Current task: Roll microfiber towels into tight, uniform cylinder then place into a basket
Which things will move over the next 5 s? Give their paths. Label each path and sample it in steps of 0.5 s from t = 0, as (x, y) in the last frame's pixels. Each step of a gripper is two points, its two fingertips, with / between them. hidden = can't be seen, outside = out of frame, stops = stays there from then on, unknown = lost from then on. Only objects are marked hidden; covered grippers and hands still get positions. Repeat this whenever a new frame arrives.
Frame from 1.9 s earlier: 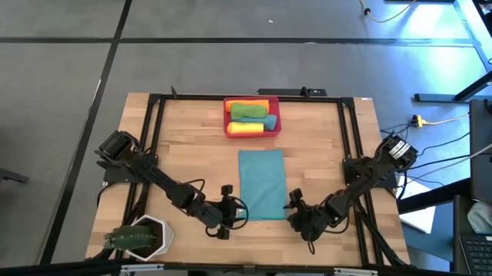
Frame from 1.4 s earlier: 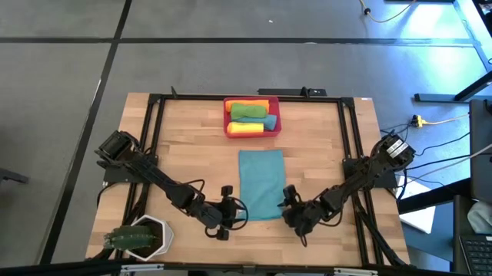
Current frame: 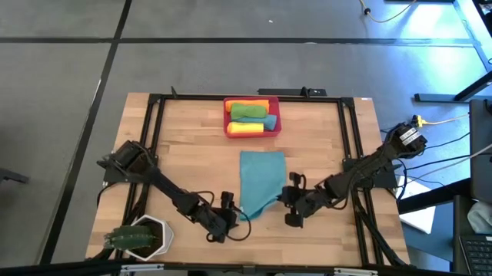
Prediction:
teal microfiber towel: (261, 182) (261, 182) (261, 182) (261, 186) (261, 191) (261, 196) stops
robot's left gripper: (241, 212)/(239, 224) (244, 210)/(242, 222) (243, 213)/(243, 214) (240, 225)/(240, 225) (237, 208)/(237, 208) (237, 213)/(237, 213) (237, 216)/(237, 216) (236, 195)/(236, 195) (236, 188)/(236, 188) (238, 185)/(238, 185) (238, 184)/(238, 184)
robot's right gripper: (275, 200)/(275, 200) (274, 197)/(274, 197) (275, 198)/(275, 198) (283, 219)/(283, 219) (278, 208)/(278, 208) (277, 210)/(277, 209) (277, 211)/(277, 210) (282, 194)/(282, 193) (280, 187)/(280, 187) (280, 187)/(282, 185) (280, 187)/(284, 179)

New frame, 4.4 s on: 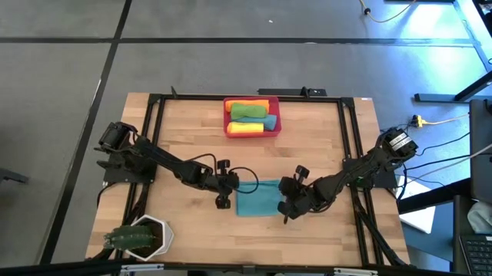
robot's left gripper: (238, 186)/(238, 186) (238, 184)/(238, 184) (238, 180)/(239, 185) (238, 175)/(239, 181) (238, 173)/(239, 183) (240, 183)/(240, 193) (235, 198)/(235, 208) (236, 195)/(237, 205) (236, 197)/(236, 208) (236, 195)/(237, 205) (235, 201)/(236, 211)
robot's right gripper: (281, 186)/(281, 186) (280, 188)/(284, 181) (280, 188)/(283, 181) (276, 191)/(279, 182) (277, 194)/(280, 186) (277, 194)/(279, 186) (271, 196)/(273, 188) (266, 189)/(270, 181) stops

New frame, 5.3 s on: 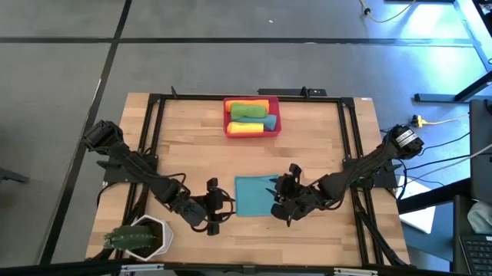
robot's right gripper: (266, 190)/(270, 182) (267, 192)/(270, 184) (268, 198)/(271, 190) (271, 223)/(272, 215) (276, 234)/(277, 226) (279, 218)/(280, 213) (278, 210)/(279, 206) (278, 208)/(279, 205) (277, 198)/(279, 195) stops

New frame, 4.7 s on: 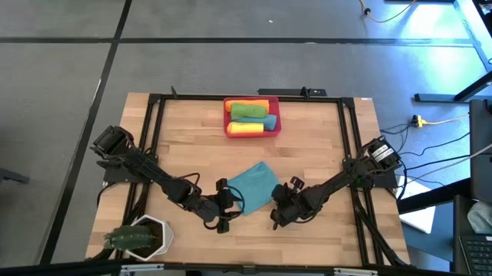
robot's left gripper: (243, 201)/(243, 211) (243, 201)/(243, 211) (243, 201)/(243, 211) (242, 201)/(242, 211) (236, 181)/(238, 190) (236, 186)/(238, 195) (240, 190)/(242, 199) (239, 198)/(241, 206) (239, 204)/(239, 213) (237, 193)/(238, 203) (232, 180)/(234, 189)
robot's right gripper: (278, 200)/(279, 197) (278, 201)/(280, 198) (281, 203)/(282, 200) (282, 207)/(284, 204) (282, 191)/(284, 188) (279, 174)/(281, 172) (259, 171)/(261, 168) (264, 162)/(266, 160) (265, 165)/(267, 163) (266, 207)/(267, 204) (273, 218)/(273, 216)

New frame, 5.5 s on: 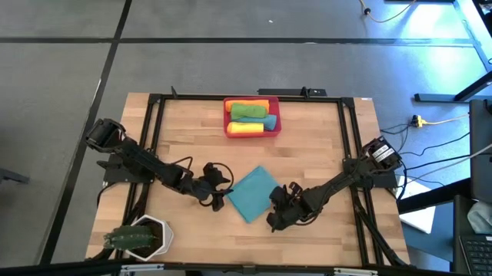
robot's left gripper: (231, 182)/(234, 190) (228, 181)/(231, 188) (228, 181)/(231, 189) (229, 186)/(232, 194) (229, 186)/(232, 194) (229, 186)/(232, 194) (229, 187)/(231, 195) (232, 190)/(233, 198) (236, 194)/(237, 203) stops
robot's right gripper: (274, 206)/(276, 204) (273, 198)/(275, 196) (282, 191)/(283, 190) (280, 183)/(281, 181) (285, 184)/(287, 182) (288, 186)/(289, 184) (287, 187)/(288, 185) (268, 203)/(269, 200) (256, 226)/(257, 217) (266, 220)/(265, 210) (264, 219)/(262, 211)

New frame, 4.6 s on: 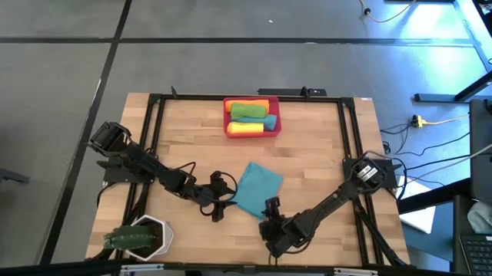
robot's left gripper: (236, 194)/(237, 203) (236, 194)/(237, 203) (236, 194)/(237, 203) (236, 198)/(236, 207) (236, 203)/(235, 214) (236, 203)/(235, 214) (236, 207)/(234, 217) (238, 206)/(236, 219) (241, 201)/(238, 217) (239, 198)/(237, 214) (240, 198)/(238, 212)
robot's right gripper: (265, 222)/(263, 213) (263, 219)/(262, 211) (262, 213)/(262, 212) (262, 208)/(262, 207) (261, 207)/(261, 207) (259, 210)/(260, 210) (257, 214)/(257, 214) (263, 207)/(263, 207) stops

